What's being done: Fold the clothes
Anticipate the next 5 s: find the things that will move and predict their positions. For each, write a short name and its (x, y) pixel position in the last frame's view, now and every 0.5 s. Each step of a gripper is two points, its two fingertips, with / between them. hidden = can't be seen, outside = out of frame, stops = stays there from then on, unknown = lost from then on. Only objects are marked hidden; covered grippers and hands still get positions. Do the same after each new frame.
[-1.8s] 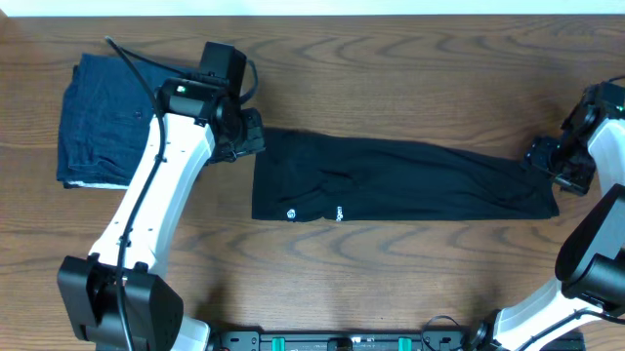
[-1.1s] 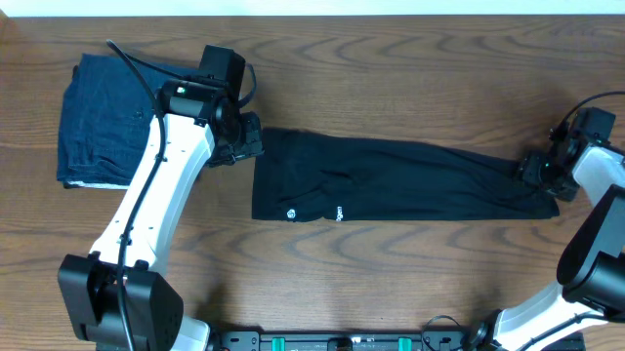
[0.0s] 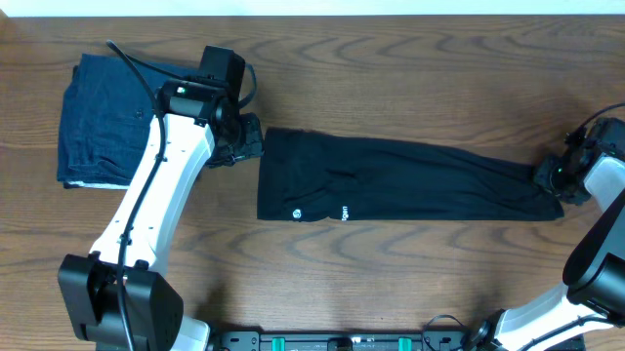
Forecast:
black pants with white logo: (393, 181) (395, 181) (392, 181) (371, 177) (356, 176) stops
robot's right gripper: (538, 178)/(553, 186) (546, 178)/(546, 178) (526, 160)/(526, 160) (446, 143)/(446, 144) (406, 146)/(406, 146) (389, 143)/(389, 143) (362, 150)/(375, 151) (397, 150)/(397, 150) (414, 173)/(414, 173) (383, 181)/(383, 181) (351, 183)/(353, 183)

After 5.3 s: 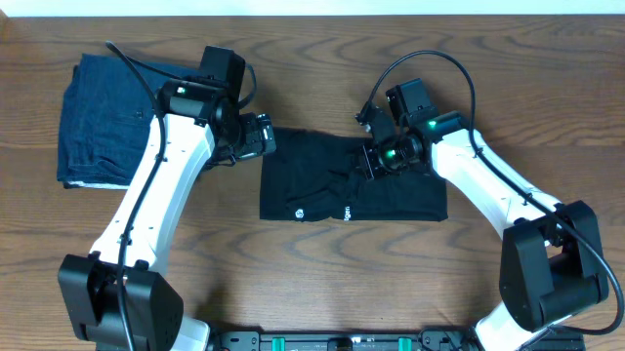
black pants with white logo: (352, 176) (352, 176) (352, 176) (352, 176) (352, 176) (352, 176) (355, 176) (374, 171) (374, 169) (350, 178) (333, 189)
robot's right gripper: (355, 168)/(355, 168) (372, 160)/(372, 160) (358, 157)/(358, 157) (400, 140)/(435, 141) (448, 161)/(466, 165) (431, 181)/(449, 183) (440, 182)/(440, 182) (480, 141)/(480, 141) (402, 132)/(402, 132) (345, 166)/(345, 166) (308, 208)/(308, 208)

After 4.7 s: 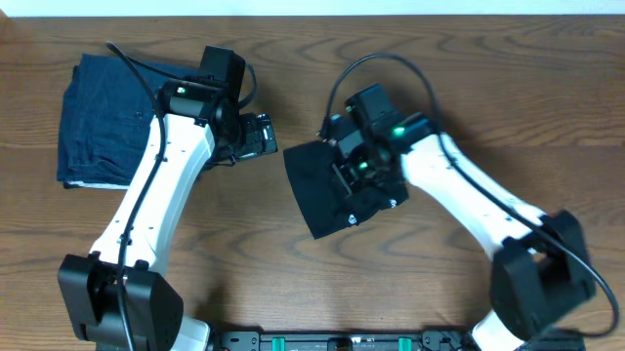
black pants with white logo: (343, 183) (327, 193) stops
robot's right gripper: (330, 182)/(330, 182) (301, 222)/(307, 218) (306, 196)/(324, 187) (315, 172)/(315, 172) (290, 177)/(290, 176) (306, 160)/(307, 160) (334, 199)/(334, 199) (339, 220)/(339, 220) (350, 178)/(350, 178) (359, 173)/(359, 173) (388, 136)/(408, 136)

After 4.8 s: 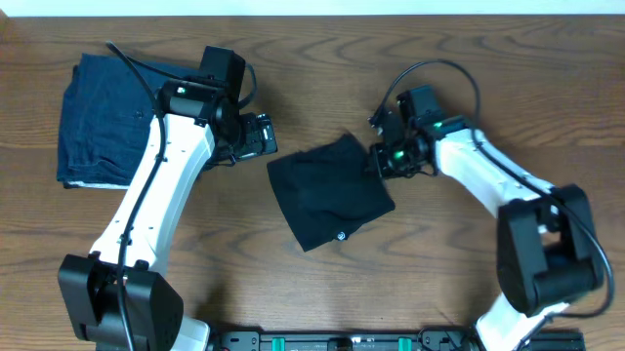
black pants with white logo: (329, 191) (329, 191) (329, 191) (329, 191) (329, 191) (329, 191) (325, 192) (319, 194) (312, 196) stops
robot's left gripper: (218, 155)/(266, 145) (224, 145)/(270, 133) (277, 184)/(323, 175) (286, 202)/(329, 192) (286, 211)/(327, 199) (305, 205)/(326, 199) (280, 214)/(314, 202) (269, 214)/(308, 203) (260, 220)/(303, 206) (263, 221)/(304, 206) (248, 215)/(291, 199)
robot's right gripper: (365, 168)/(370, 167) (454, 124)/(501, 134) (475, 124)/(522, 138) stops

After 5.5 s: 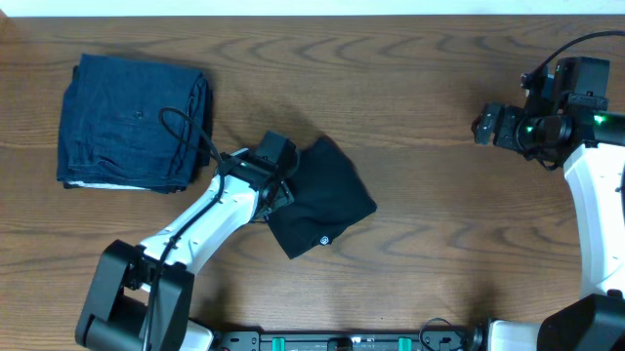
robot's left gripper: (238, 211)/(274, 195) (238, 194)/(277, 175) (255, 207)/(297, 189) (258, 215)/(299, 199) (261, 213)/(302, 196) (265, 207)/(308, 191) (272, 219)/(313, 204) (274, 221)/(314, 204) (272, 222)/(312, 205) (278, 222)/(310, 207) (279, 222)/(304, 211)

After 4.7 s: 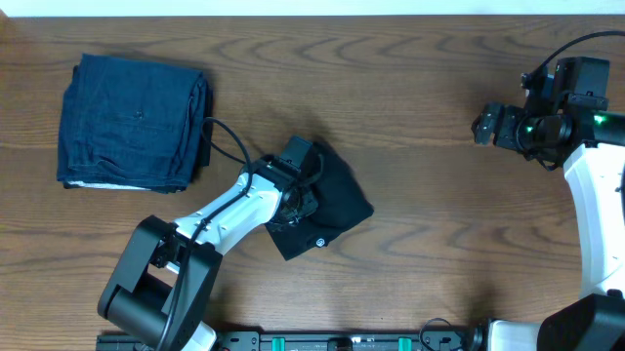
black pants with white logo: (311, 199) (301, 204) (301, 204) (301, 204) (301, 192) (303, 163) (259, 128) (149, 85) (127, 99) (125, 107) (125, 107)
robot's left gripper: (290, 217)/(304, 210) (263, 226)/(294, 213) (249, 226)/(291, 207) (254, 234)/(293, 213) (277, 224)/(290, 216) (284, 206)/(286, 205) (267, 104)/(269, 103) (140, 69)/(142, 67) (116, 116)/(118, 114) (100, 143)/(123, 103) (107, 116)/(109, 113)

